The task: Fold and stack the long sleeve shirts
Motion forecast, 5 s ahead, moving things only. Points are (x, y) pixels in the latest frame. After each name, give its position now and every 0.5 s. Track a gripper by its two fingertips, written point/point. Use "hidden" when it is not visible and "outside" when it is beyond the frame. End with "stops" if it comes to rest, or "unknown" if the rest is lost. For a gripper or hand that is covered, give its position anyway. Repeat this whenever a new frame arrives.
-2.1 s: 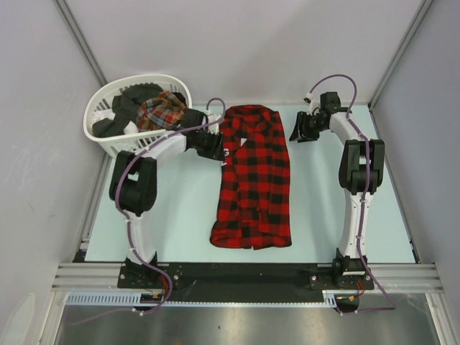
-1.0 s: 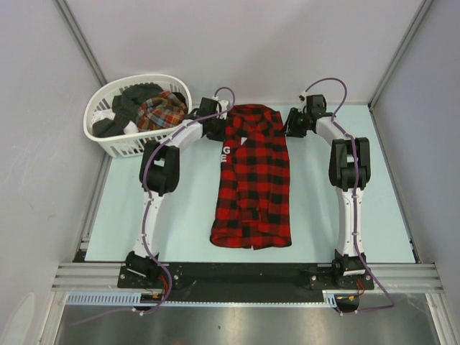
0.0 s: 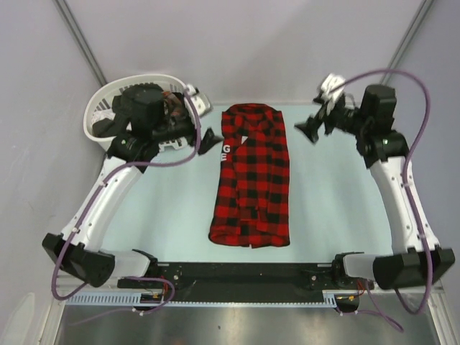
red and black plaid shirt: (253, 178) (253, 178) (253, 178) (254, 184) (254, 176) (254, 163) stops
robot's left gripper: (212, 114)/(225, 139) (216, 224)/(210, 246) (227, 224)/(222, 237) (223, 241)/(223, 241) (223, 235)/(223, 235) (228, 165)/(228, 165) (230, 157)/(230, 157) (212, 128)/(220, 142) (217, 187)/(226, 190) (219, 191)/(229, 191) (223, 196)/(223, 196)
robot's right gripper: (294, 125)/(311, 102) (292, 252)/(287, 236) (281, 237)/(278, 229) (283, 241)/(283, 241) (287, 233)/(287, 233) (281, 164)/(281, 164) (278, 155)/(278, 155) (291, 141)/(302, 124) (280, 177)/(290, 177) (282, 177)/(291, 181) (288, 187)/(288, 187)

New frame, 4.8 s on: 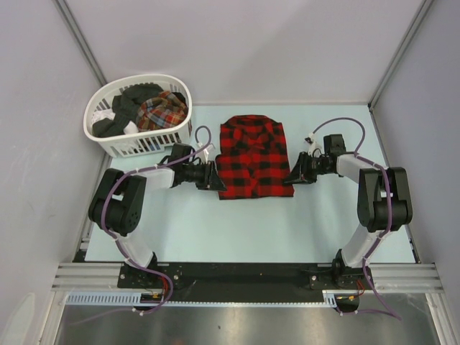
robot's left gripper: (224, 190)/(227, 190) (222, 201)/(222, 201) (214, 188)/(224, 191) (238, 205)/(246, 203) (220, 202)/(227, 201) (231, 176)/(238, 174) (220, 175)/(226, 171) (242, 166)/(251, 163) (232, 175)/(240, 172) (254, 203)/(263, 200) (238, 187)/(248, 196)
robot's right gripper: (285, 181)/(287, 182) (288, 195)/(288, 195) (286, 180)/(297, 182) (257, 198)/(264, 208) (275, 185)/(281, 195) (261, 168)/(268, 176) (272, 164)/(277, 173) (254, 156)/(259, 166) (264, 161)/(269, 173) (273, 160)/(277, 172) (263, 182)/(269, 194)

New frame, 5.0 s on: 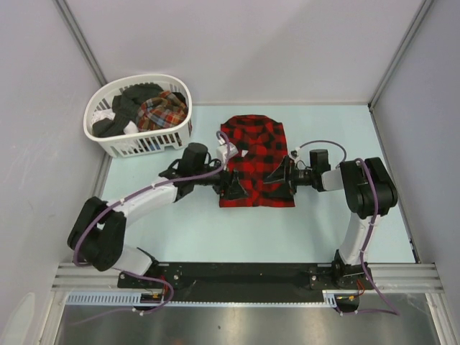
red and black plaid shirt: (254, 162) (254, 162) (254, 162) (252, 208) (250, 207) (246, 197) (246, 194) stops
robot's left gripper: (238, 186)/(248, 196) (246, 209)/(245, 219) (251, 206)/(251, 206) (250, 251)/(250, 251) (246, 214)/(246, 214) (236, 188)/(236, 188) (239, 176)/(239, 176) (216, 159)/(223, 169) (210, 170)/(219, 175) (214, 175)/(217, 177) (214, 174)/(214, 174)
robot's right gripper: (263, 182)/(269, 194) (266, 168)/(273, 177) (271, 168)/(279, 176) (273, 159)/(283, 163) (274, 161)/(284, 164) (274, 164)/(283, 166) (275, 177)/(282, 179) (279, 178)/(284, 179) (278, 174)/(284, 175) (278, 174)/(278, 174) (278, 168)/(278, 168)

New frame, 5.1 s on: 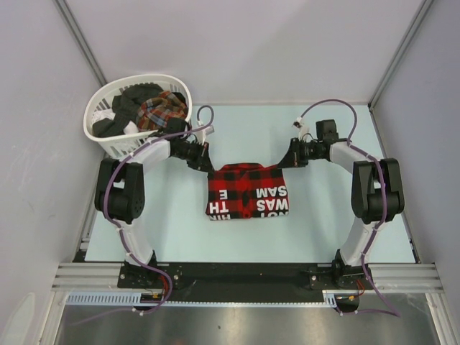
robot's left gripper: (214, 172)/(214, 172) (215, 163)/(215, 163) (214, 157)/(216, 158) (216, 167)/(224, 174) (226, 199)/(233, 197) (207, 191)/(213, 189) (182, 177)/(191, 175) (172, 180)/(176, 178) (248, 176)/(253, 180) (280, 191)/(287, 197) (254, 176)/(263, 182)
robot's right gripper: (278, 167)/(278, 167) (278, 160)/(278, 160) (277, 156)/(281, 158) (274, 155)/(281, 155) (261, 192)/(264, 199) (269, 179)/(273, 181) (233, 185)/(238, 182) (216, 201)/(222, 195) (296, 174)/(299, 175) (294, 197)/(295, 197) (271, 210)/(272, 210)

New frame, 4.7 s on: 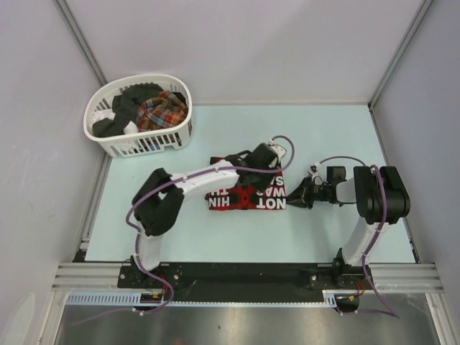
red and black plaid shirt: (247, 184) (244, 186) (243, 185) (242, 185) (241, 185) (243, 183) (247, 175) (249, 178) (251, 188) (254, 196) (255, 197)
robot's left gripper: (259, 182)/(266, 187) (263, 186)/(272, 193) (269, 198)/(276, 206) (265, 199)/(267, 201) (238, 180)/(250, 188) (203, 176)/(214, 182) (191, 172)/(205, 176) (174, 164)/(192, 169) (172, 174)/(190, 178) (203, 191)/(213, 188) (225, 195)/(231, 192)
robot's right gripper: (282, 201)/(282, 201) (289, 203)/(290, 204) (293, 203)/(295, 206) (290, 203)/(292, 206) (276, 200)/(282, 209) (281, 184)/(282, 184) (268, 162)/(278, 157) (226, 211)/(232, 198) (248, 216)/(248, 216) (274, 225)/(274, 225) (275, 225)/(275, 225)

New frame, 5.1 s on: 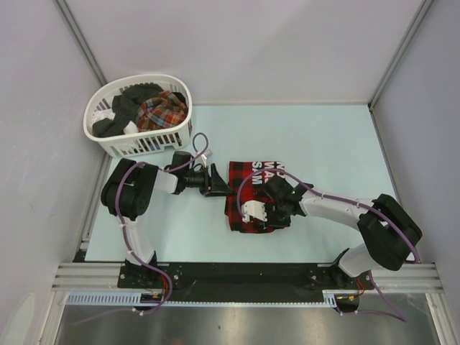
red and black plaid shirt: (255, 197) (256, 197) (245, 184) (235, 164) (253, 180) (267, 193) (267, 192) (268, 191) (262, 196) (253, 203) (252, 204)
robot's left gripper: (227, 195)/(232, 192) (233, 196)/(236, 194) (231, 192)/(231, 192) (213, 132)/(213, 132) (267, 196)/(267, 196) (286, 195)/(294, 208) (233, 167)/(242, 173) (242, 182)/(243, 183) (249, 230)/(253, 234) (205, 193)/(211, 194) (213, 202)/(220, 203)
robot's right gripper: (275, 225)/(275, 225) (275, 225)/(275, 225) (284, 221)/(287, 209) (296, 186)/(307, 185) (310, 193)/(314, 210) (312, 193)/(315, 210) (289, 197)/(294, 209) (297, 192)/(297, 193) (272, 175)/(273, 175) (242, 181)/(244, 174) (283, 179)/(296, 180)

